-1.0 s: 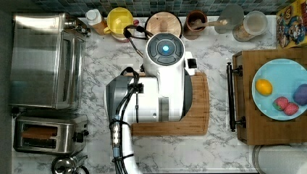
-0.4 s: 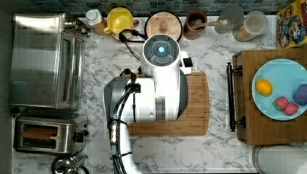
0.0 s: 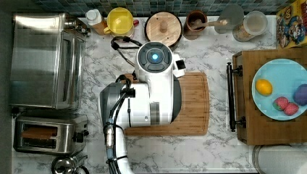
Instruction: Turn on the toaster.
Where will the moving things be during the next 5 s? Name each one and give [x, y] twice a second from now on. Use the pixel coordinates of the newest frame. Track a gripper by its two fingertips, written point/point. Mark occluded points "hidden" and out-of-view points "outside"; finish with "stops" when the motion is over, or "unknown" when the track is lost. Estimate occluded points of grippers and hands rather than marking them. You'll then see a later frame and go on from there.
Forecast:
gripper: [153, 86]/[148, 84] [135, 101]/[131, 99] [115, 119]/[111, 118] [99, 127]/[95, 127] [82, 134]/[78, 135] [79, 142]/[74, 142] [79, 146]/[74, 146] [84, 143]/[80, 144] [87, 144]/[83, 144] [86, 138]/[81, 138] [89, 134]/[85, 134]

